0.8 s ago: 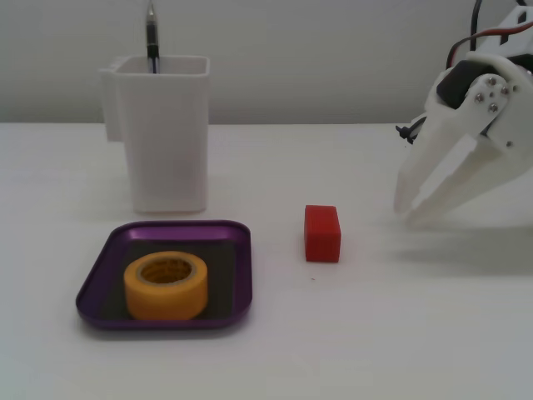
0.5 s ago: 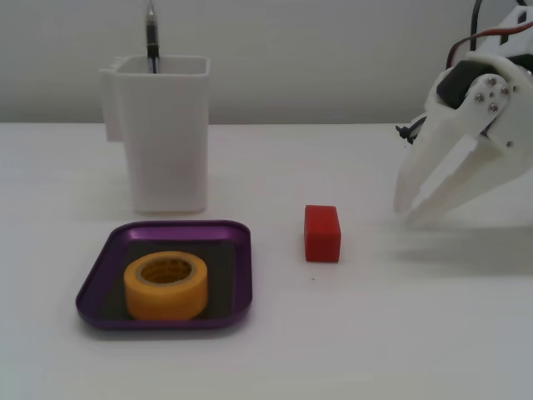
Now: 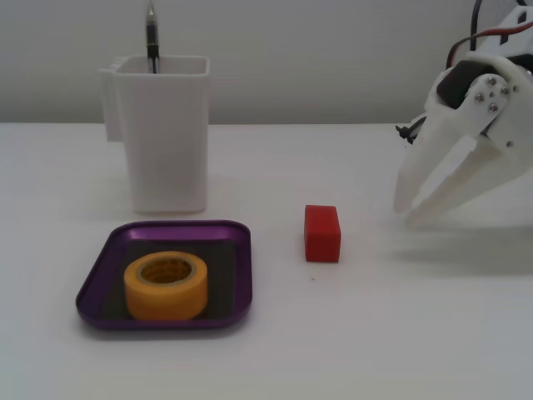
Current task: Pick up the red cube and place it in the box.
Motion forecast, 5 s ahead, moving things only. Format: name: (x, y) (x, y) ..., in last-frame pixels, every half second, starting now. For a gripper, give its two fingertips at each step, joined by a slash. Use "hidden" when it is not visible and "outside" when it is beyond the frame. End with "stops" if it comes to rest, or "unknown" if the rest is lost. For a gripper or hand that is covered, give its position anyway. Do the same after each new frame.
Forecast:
red cube: (322, 233) (322, 233) (322, 233) (322, 233) (322, 233) (322, 233) (313, 232) (265, 225) (217, 218) (191, 219) (192, 232)
white gripper: (399, 211)/(408, 223) (362, 186)/(392, 201) (325, 162)/(375, 178) (297, 185)/(369, 197) (285, 224)/(365, 230) (288, 240)/(356, 243) (281, 252)/(339, 253) (235, 244)/(289, 248) (189, 237)/(239, 242) (164, 237)/(212, 243) (151, 218)/(215, 229)

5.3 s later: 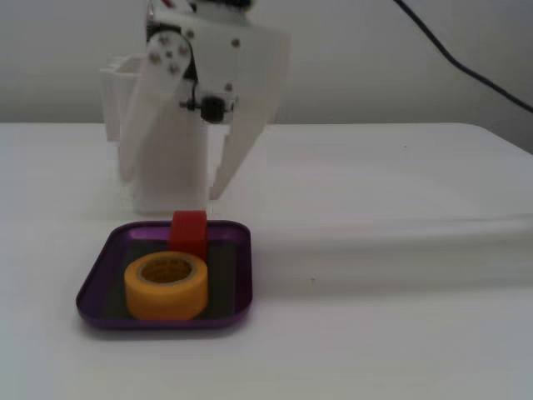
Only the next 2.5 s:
white gripper: (126, 181)/(213, 198) (202, 171)/(281, 198) (278, 161)/(349, 198) (338, 153)/(398, 200) (360, 176)/(394, 208) (382, 197)/(399, 211)

